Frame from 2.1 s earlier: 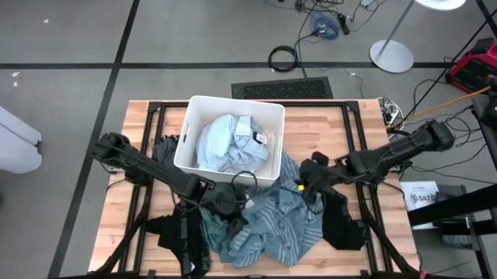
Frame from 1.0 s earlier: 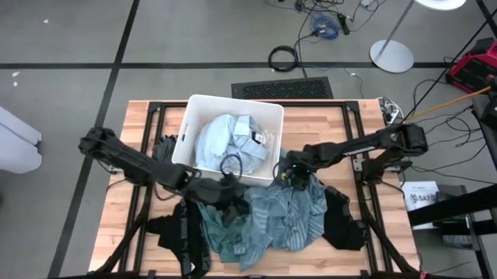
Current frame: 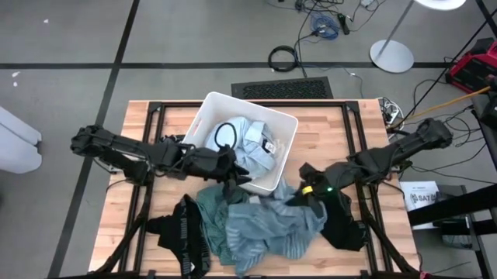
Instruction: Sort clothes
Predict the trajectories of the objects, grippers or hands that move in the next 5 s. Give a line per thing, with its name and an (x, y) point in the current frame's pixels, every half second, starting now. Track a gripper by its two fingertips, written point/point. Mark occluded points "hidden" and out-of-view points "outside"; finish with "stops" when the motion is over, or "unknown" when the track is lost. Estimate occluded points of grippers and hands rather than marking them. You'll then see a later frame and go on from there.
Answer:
blue striped shirt: (275, 226) (272, 229) (272, 230) (273, 230) (279, 229) (290, 225) (295, 223) (301, 199) (319, 142) (313, 101) (260, 88)
green checked shirt: (227, 224) (227, 224) (227, 224) (227, 224) (228, 224) (236, 225) (242, 227) (245, 227) (248, 227) stops
robot's left gripper: (249, 173)/(251, 180) (250, 175)/(250, 182) (248, 182)/(248, 189) (247, 183)/(247, 190) (245, 185)/(245, 193) (245, 184)/(245, 191) (247, 177)/(248, 184) (249, 169)/(251, 176) (256, 164)/(258, 170) (256, 158)/(258, 165) (255, 155)/(258, 161)
robot's right gripper: (287, 202)/(287, 202) (265, 221)/(265, 219) (257, 234)/(258, 228) (265, 229)/(266, 218) (269, 229)/(270, 214) (277, 226)/(277, 222) (290, 213)/(291, 211) (296, 200)/(296, 198) (322, 145)/(321, 142) (349, 70)/(349, 67) (277, 51)/(276, 48)

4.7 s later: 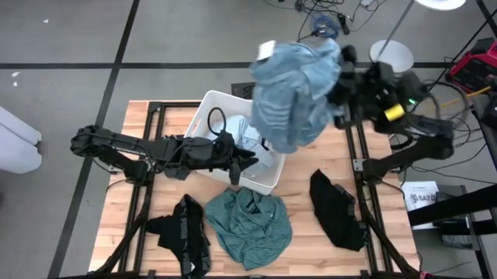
blue striped shirt: (296, 94) (236, 84) (238, 112) (245, 133) (245, 139) (246, 143) (246, 143) (247, 143) (254, 142) (265, 136) (269, 130)
white plastic bin: (238, 142) (238, 142) (238, 142) (238, 142) (238, 142) (238, 142) (238, 142) (238, 142) (244, 141) (254, 137) (259, 133)
pale blue shirt: (239, 146) (239, 146) (239, 146) (239, 146) (239, 146) (239, 146) (239, 146) (239, 146) (244, 145) (253, 141) (256, 137)
robot's left gripper: (255, 154)/(258, 160) (255, 158)/(257, 164) (244, 163)/(247, 169) (214, 153)/(216, 159) (206, 143)/(208, 149) stops
robot's right gripper: (320, 67)/(320, 65) (249, 38)/(248, 36) (236, 76)/(237, 75) (248, 117)/(248, 116) (241, 144)/(241, 143) (252, 161)/(253, 158) (251, 150)/(254, 138) (279, 125)/(287, 115) (293, 124)/(299, 118) (299, 110)/(303, 103) (297, 101)/(301, 95)

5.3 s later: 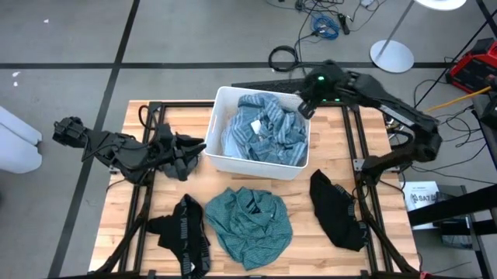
robot's left gripper: (205, 140)/(207, 146) (205, 141)/(207, 146) (205, 141)/(207, 146) (205, 141)/(207, 146) (205, 141)/(207, 146) (205, 141)/(207, 146) (206, 142)/(208, 147) (210, 180)/(209, 186) (223, 216)/(222, 223) (233, 219)/(235, 224) (239, 209)/(246, 218)
robot's right gripper: (301, 98)/(306, 92) (310, 112)/(314, 106) (310, 129)/(313, 122) (311, 131)/(314, 125) (311, 175)/(311, 168) (293, 178)/(293, 178) (297, 161)/(297, 161) (304, 200)/(304, 200) (299, 227)/(299, 223) (307, 238)/(308, 230) (311, 239)/(312, 230)

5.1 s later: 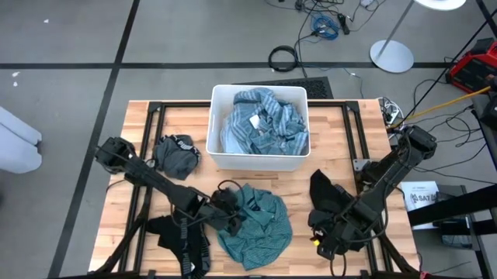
green checked shirt: (252, 226) (251, 226) (251, 226) (250, 226) (250, 229) (238, 231) (229, 239) stops
robot's left gripper: (239, 209)/(246, 218) (238, 216)/(244, 225) (252, 200)/(258, 207) (264, 213)/(265, 213) (236, 231)/(235, 231) (204, 239)/(202, 239) (186, 277)/outside outside outside outside (205, 274)/(205, 275)
robot's right gripper: (312, 240)/(313, 231) (314, 239)/(315, 231) (313, 238)/(315, 230) (317, 226)/(318, 218) (301, 212)/(301, 202) (259, 216)/(257, 207) (241, 229)/(239, 221) (222, 236)/(219, 228) (226, 238)/(221, 231) (217, 238)/(215, 234) (232, 197)/(232, 197)

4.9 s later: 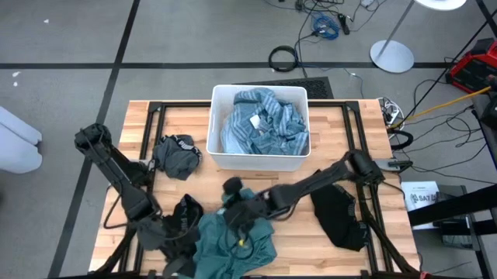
green checked shirt: (232, 239) (233, 237) (232, 238) (232, 238) (233, 238) (233, 238) (233, 238) (233, 238) (236, 237) (241, 229) (252, 156)
robot's left gripper: outside (207, 275)/(207, 276) outside outside outside (203, 277)/(203, 277) outside outside outside (216, 235)/(215, 236) (197, 152)/(196, 154)
robot's right gripper: (222, 205)/(222, 204) (255, 209)/(255, 209) (222, 228)/(219, 225) (225, 234)/(216, 224) (215, 227)/(212, 223) (223, 206)/(223, 206) (228, 225)/(224, 219) (221, 232)/(214, 223) (215, 225)/(215, 225) (253, 181)/(253, 181) (311, 107)/(311, 107)

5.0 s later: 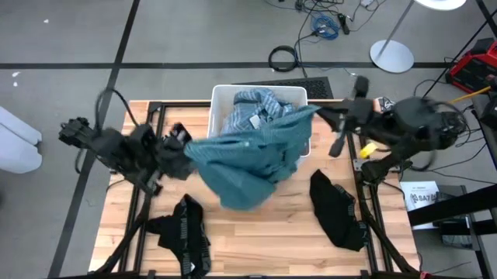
green checked shirt: (252, 156) (253, 158) (240, 156) (227, 154) (241, 179) (256, 203) (266, 223) (263, 225) stops
robot's left gripper: (197, 152)/(196, 154) (185, 145)/(184, 147) (173, 130)/(172, 131) (165, 131)/(164, 133) (224, 262)/(222, 263) (244, 231)/(245, 232) (240, 174)/(240, 175) (234, 188)/(235, 189) (237, 228)/(237, 229) (241, 237)/(242, 239) (233, 252)/(232, 260)
robot's right gripper: (311, 107)/(311, 107) (315, 107)/(315, 107) (314, 97)/(314, 97) (308, 120)/(308, 120) (331, 224)/(331, 224) (313, 199)/(313, 199) (293, 168)/(293, 168) (289, 189)/(289, 189) (298, 216)/(298, 216) (308, 226)/(308, 224) (310, 225)/(310, 217)

